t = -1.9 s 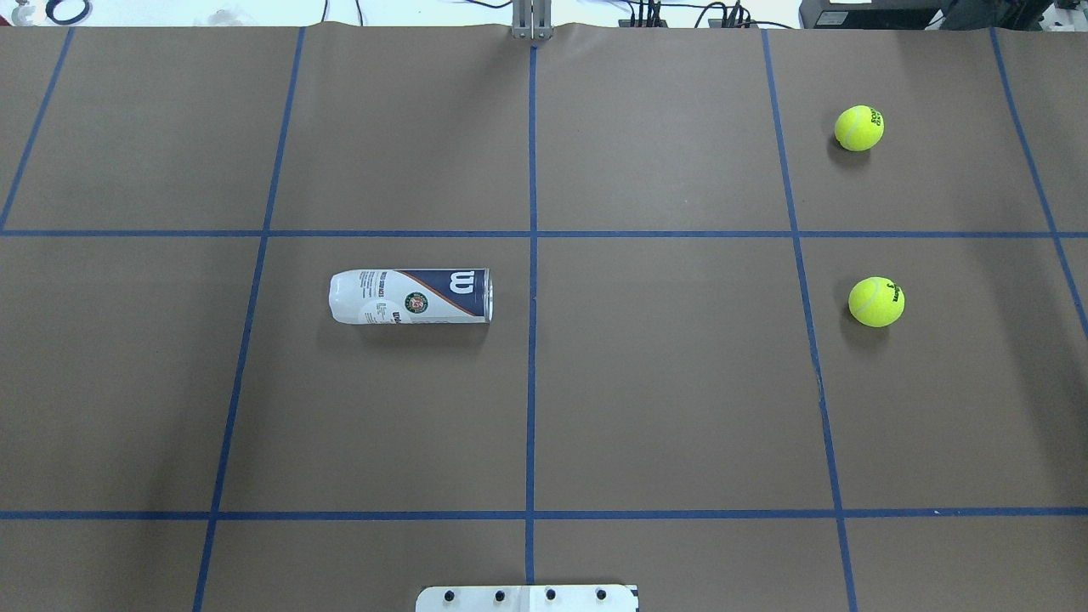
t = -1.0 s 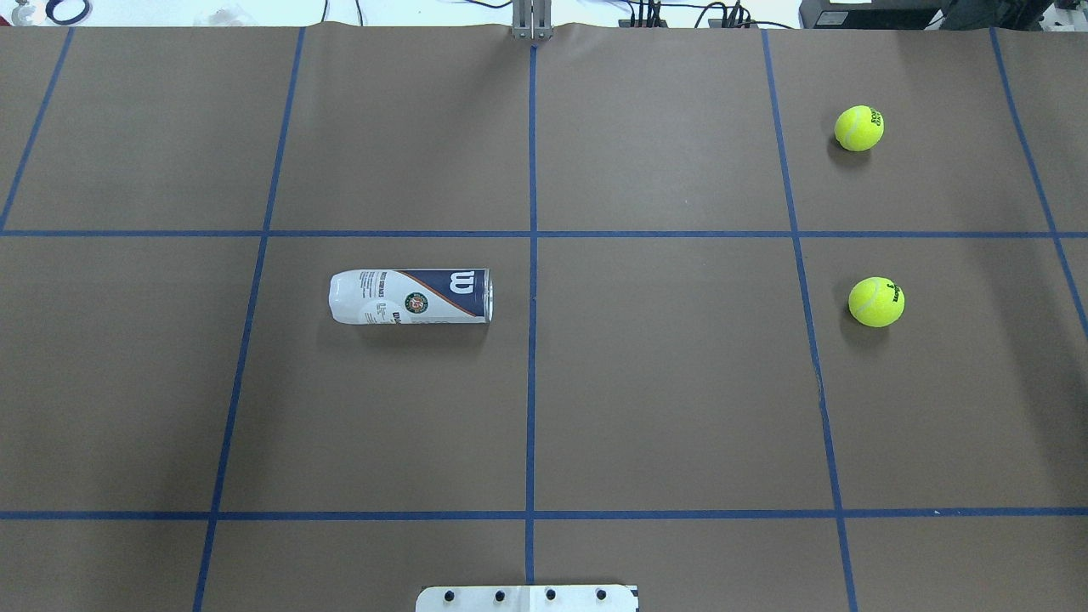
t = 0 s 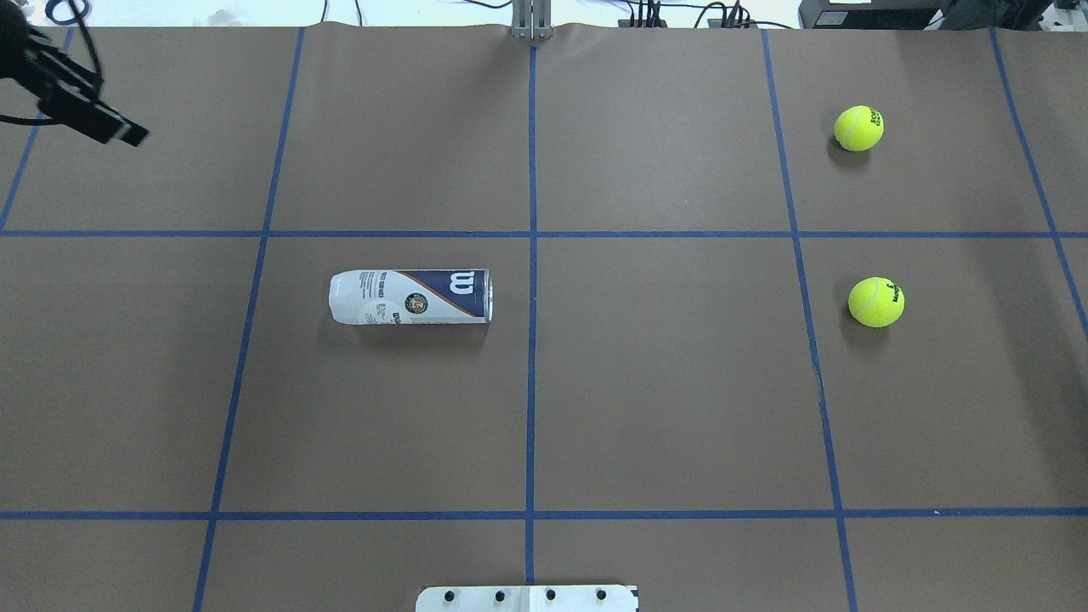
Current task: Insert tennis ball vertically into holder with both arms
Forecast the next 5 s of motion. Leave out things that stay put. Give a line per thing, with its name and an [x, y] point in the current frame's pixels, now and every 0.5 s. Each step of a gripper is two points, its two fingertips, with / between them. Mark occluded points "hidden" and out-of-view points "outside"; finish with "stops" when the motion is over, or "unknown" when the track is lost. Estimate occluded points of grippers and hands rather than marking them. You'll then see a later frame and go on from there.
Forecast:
robot's left gripper: [103, 90]/[144, 140] [356, 187]/[380, 250] [436, 227]/[446, 294] [471, 243]/[478, 308] [478, 249]/[483, 313] [483, 253]/[488, 315] [484, 260]/[489, 322] [488, 262]/[493, 323] stops

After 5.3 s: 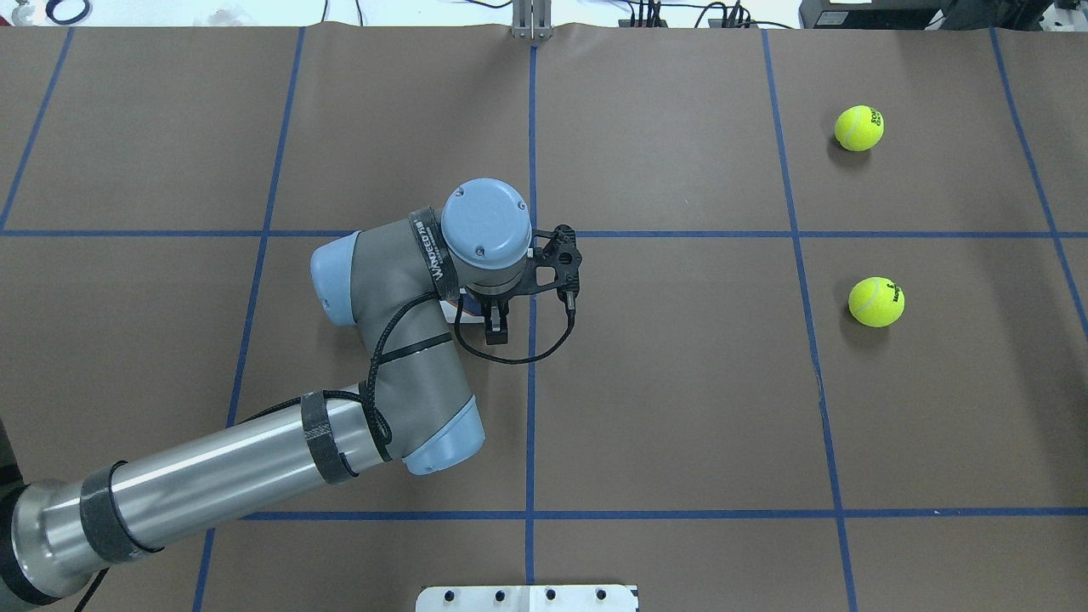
tennis ball can: [411, 297] [411, 297] [410, 294] [418, 282] [453, 253] [528, 199] [553, 149] [530, 139] [502, 160] [474, 190] [464, 213]
robot's left gripper: [492, 265]/[495, 324] [490, 267]/[493, 323] [485, 266]/[488, 318] [492, 257]/[496, 307] [522, 205]/[535, 263] [579, 118]/[618, 175] [564, 44]/[623, 88] [507, 53]/[563, 85] [478, 92]/[530, 121] [453, 118]/[501, 147] [437, 155]/[482, 185]

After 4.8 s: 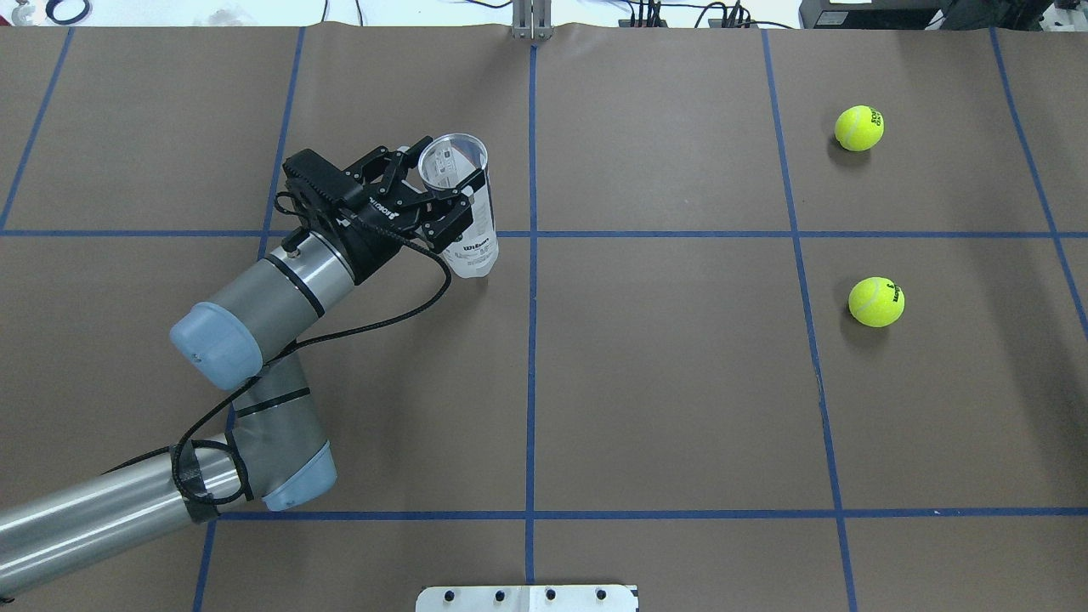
tennis ball can: [462, 206] [468, 225] [471, 230] [474, 239] stops
robot's left gripper: [436, 144]/[482, 173] [443, 165]/[488, 197] [448, 170]/[493, 203] [453, 181]/[497, 215] [452, 182]/[497, 217] [447, 177]/[500, 218] [450, 151]/[506, 195] [419, 103]/[481, 146] [374, 64]/[441, 99] [286, 106]/[347, 126] [258, 149]/[315, 168]
robot's right gripper: outside outside outside outside outside outside outside outside outside [1057, 188]/outside [972, 220]/[1035, 220]

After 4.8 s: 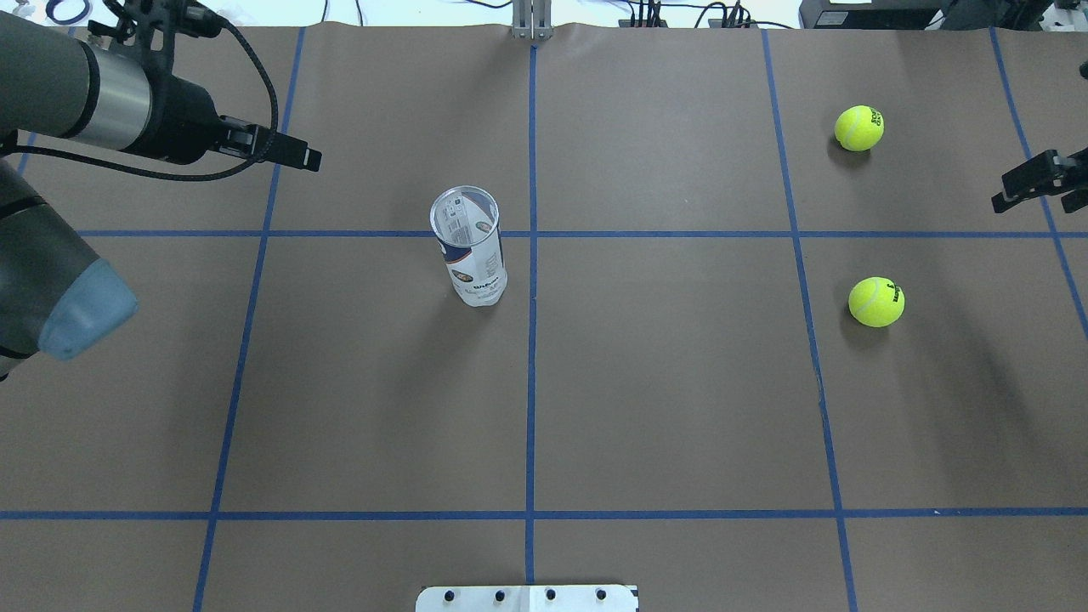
yellow tennis ball: [876, 301] [876, 301] [876, 301] [876, 301] [876, 301] [878, 302] [876, 293] [889, 252] [872, 221] [852, 193] [831, 165]
robot's left gripper: [260, 145]/[317, 161] [266, 139]/[314, 173] [288, 145]/[331, 186] [290, 149]/[335, 192] [289, 150]/[334, 193] [289, 151]/[333, 193] [296, 156]/[340, 198] [355, 202]/[398, 245] [382, 252]/[423, 294] [412, 285]/[453, 326] [441, 281]/[484, 323]
robot's right gripper: [999, 207]/[1063, 207] [933, 240]/[995, 243] [893, 261]/[954, 266] [849, 281]/[909, 283] [846, 293]/[906, 293] [848, 300]/[906, 299] [850, 292]/[892, 291] [861, 249]/[904, 252] [852, 206]/[893, 213] [814, 169]/[859, 180] [802, 158]/[848, 170]

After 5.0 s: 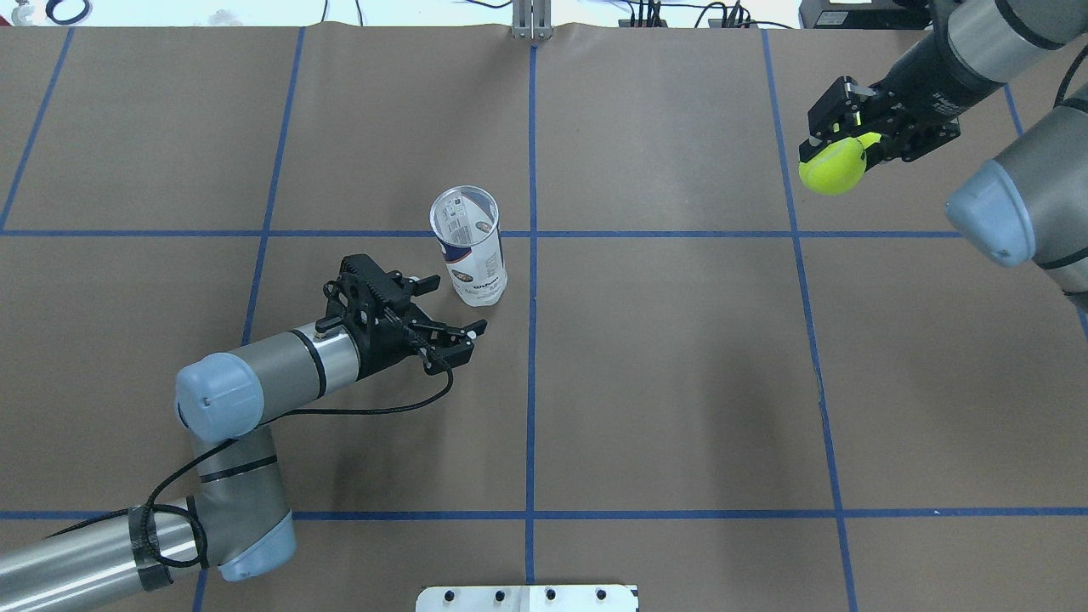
yellow tennis ball: [831, 165] [829, 166] [826, 167] [827, 167] [826, 166] [820, 163] [788, 155] [717, 151] [637, 157] [559, 169] [483, 180]
robot's left gripper: [441, 282]/[483, 323] [443, 265]/[487, 304] [437, 255]/[482, 293] [457, 251]/[502, 289] [455, 240]/[501, 277] [454, 238]/[500, 276] [461, 240]/[507, 277] [463, 240]/[507, 275] [472, 242]/[506, 269] stops
robot's right gripper: [802, 158]/[848, 170] [799, 158]/[845, 170] [797, 159]/[843, 171] [798, 160]/[844, 171] [798, 159]/[844, 171] [791, 155]/[836, 167] [760, 147]/[807, 159] [692, 145]/[741, 160] [592, 134]/[646, 156] [488, 180]/[546, 199] [454, 170]/[511, 188]

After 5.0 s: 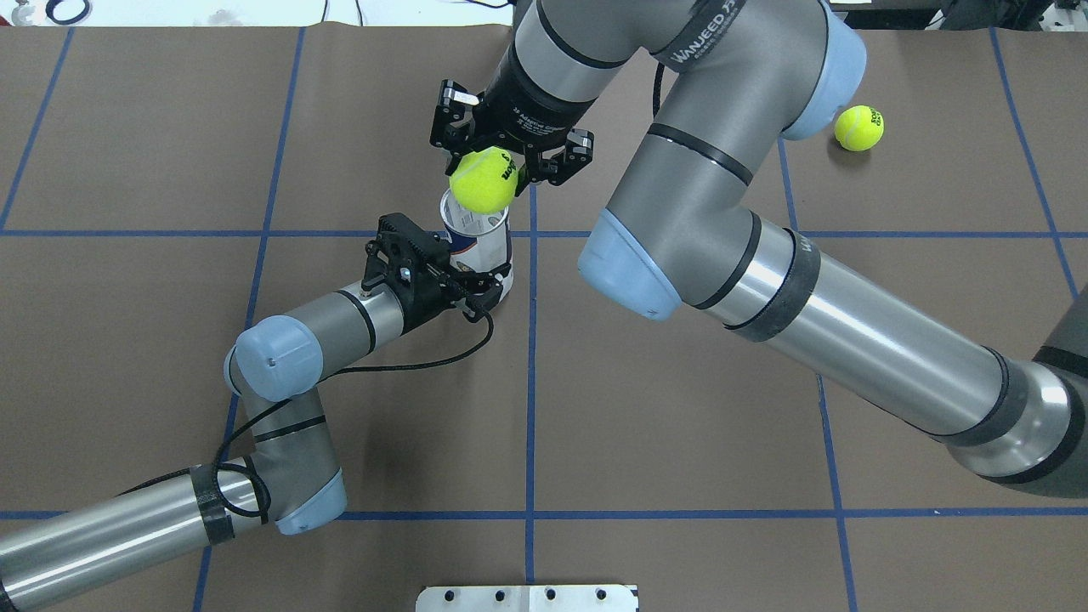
yellow tennis ball: [483, 180] [475, 176] [468, 173] [471, 175] [474, 179] [481, 229] [481, 229] [479, 226] stops
robot's right gripper: [454, 171]/[511, 189] [438, 150]/[494, 167] [436, 162]/[491, 178] [443, 167]/[497, 183] [445, 167]/[504, 185] [437, 161]/[513, 185] [474, 154]/[547, 175] [624, 121]/[690, 123] [764, 103]/[825, 89] [842, 100]/[897, 80] [851, 113]/[904, 92]

